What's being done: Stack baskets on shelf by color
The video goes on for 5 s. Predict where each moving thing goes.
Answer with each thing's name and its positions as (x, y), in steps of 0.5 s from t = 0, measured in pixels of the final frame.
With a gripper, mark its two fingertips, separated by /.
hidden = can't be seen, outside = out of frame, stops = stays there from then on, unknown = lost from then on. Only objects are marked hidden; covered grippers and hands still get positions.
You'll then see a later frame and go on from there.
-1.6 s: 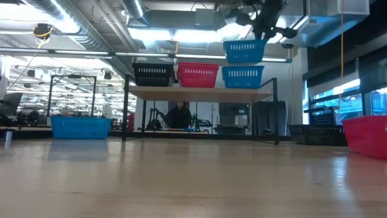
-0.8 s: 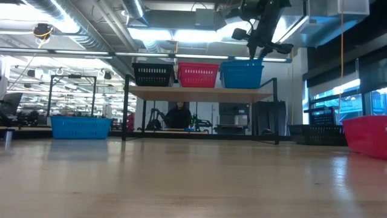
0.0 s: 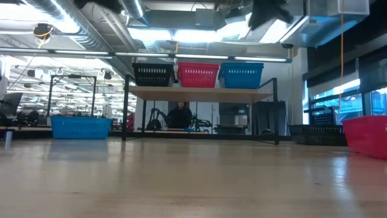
left gripper: (117, 13)/(120, 13) (105, 29)/(109, 28) (93, 45)/(97, 43) (93, 45)/(97, 43) (90, 46)/(95, 44) (83, 55)/(89, 54) (80, 71)/(87, 70) (78, 87)/(84, 87) (76, 99)/(82, 99) (78, 109)/(82, 109) (80, 120)/(84, 119)
right gripper: (249, 27)/(253, 30) (293, 22)/(297, 23) (337, 17)/(341, 17) (351, 78)/(362, 77) (354, 103)/(366, 102) (342, 104)/(353, 102) (339, 102)/(350, 101) stops

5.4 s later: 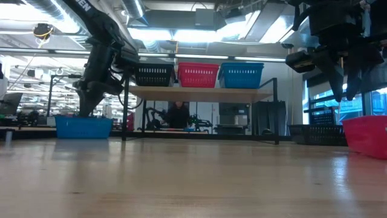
blue plastic basket: (83, 128) (84, 128) (85, 128) (85, 128) (81, 119) (75, 99) (75, 82) (75, 65) (97, 99) (100, 121) (100, 129)
left gripper: (81, 121)/(84, 119) (83, 121)/(86, 119) (87, 121)/(89, 119) (90, 124)/(91, 122) (87, 117)/(89, 115) (80, 94)/(82, 92) (71, 72)/(74, 70) (63, 50)/(66, 48) (70, 91)/(74, 89) (69, 109)/(78, 107) outside
right gripper: (339, 102)/(350, 101) (339, 102)/(350, 101) (339, 102)/(350, 101) (339, 102)/(350, 101) (338, 102)/(350, 101) (322, 92)/(331, 92) (282, 65)/(287, 69) (242, 38)/(242, 47) (240, 40)/(242, 49) (240, 41)/(243, 49) outside

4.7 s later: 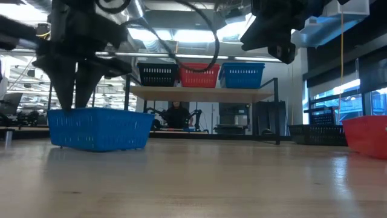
blue plastic basket: (100, 129) (100, 129) (100, 129) (100, 129) (100, 129) (100, 129) (100, 129) (100, 129) (100, 129) (101, 108) (103, 74)
right gripper: (241, 41)/(243, 49) outside outside outside (153, 37)/(158, 43) (148, 60)/(154, 66) (142, 83)/(149, 89) (138, 99)/(145, 105) (134, 112)/(141, 117) (139, 99)/(145, 103) (150, 67)/(154, 69)

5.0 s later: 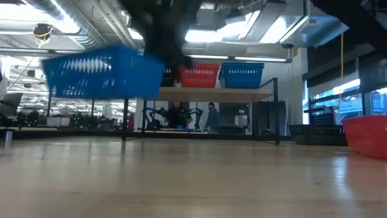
blue plastic basket: (103, 74) (156, 49) (209, 24) (240, 17) (239, 36) (239, 44) (240, 47) (241, 49) (242, 52) stops
right gripper: (150, 67)/(154, 69) (191, 41)/(195, 42) (232, 15)/(236, 16) (257, 9)/(260, 9) (257, 30)/(259, 31) (257, 40)/(259, 41) (258, 43)/(261, 44) (259, 45)/(262, 46) (260, 46)/(262, 48) (260, 47)/(262, 48) (256, 45)/(260, 47)

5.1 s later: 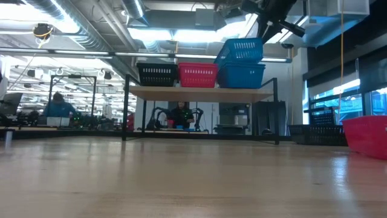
blue plastic basket: (240, 54) (241, 71) stops
red plastic basket: (375, 137) (375, 137) (375, 137) (375, 137) (375, 137) (375, 137) (375, 137) (378, 137) (374, 136) (330, 113) (260, 56)
right gripper: (256, 45)/(260, 47) (252, 53)/(257, 55) (259, 27)/(263, 30) (313, 32)/(316, 33) (331, 67)/(335, 69) (329, 85)/(335, 84) (337, 99)/(352, 96) (344, 117)/(362, 113) (350, 130)/(361, 128) (310, 102)/(315, 102) (261, 46)/(265, 47)

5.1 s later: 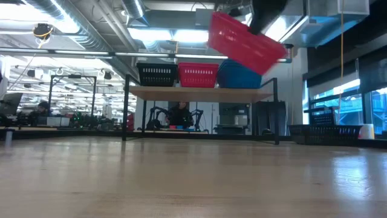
red plastic basket: (246, 44) (228, 26) (228, 26) (228, 26) (228, 28) (229, 29) (228, 30) (228, 31) (226, 31) (219, 28) (209, 28)
left gripper: outside outside outside (143, 13)/(199, 7) (145, 19)/(201, 13) (148, 25)/(202, 19) (155, 30)/(202, 25) (177, 29)/(201, 28) (194, 28)/(199, 30) (188, 25)/(192, 26) (181, 22)/(185, 24)
right gripper: (251, 33)/(255, 35) (236, 24)/(239, 25) (235, 24)/(238, 25) (235, 24)/(238, 26) (236, 25)/(239, 26) (236, 26)/(239, 27) (236, 26)/(239, 28) (235, 25)/(238, 26) (233, 22)/(237, 23) (234, 10)/(238, 12) (235, 5)/(239, 7)

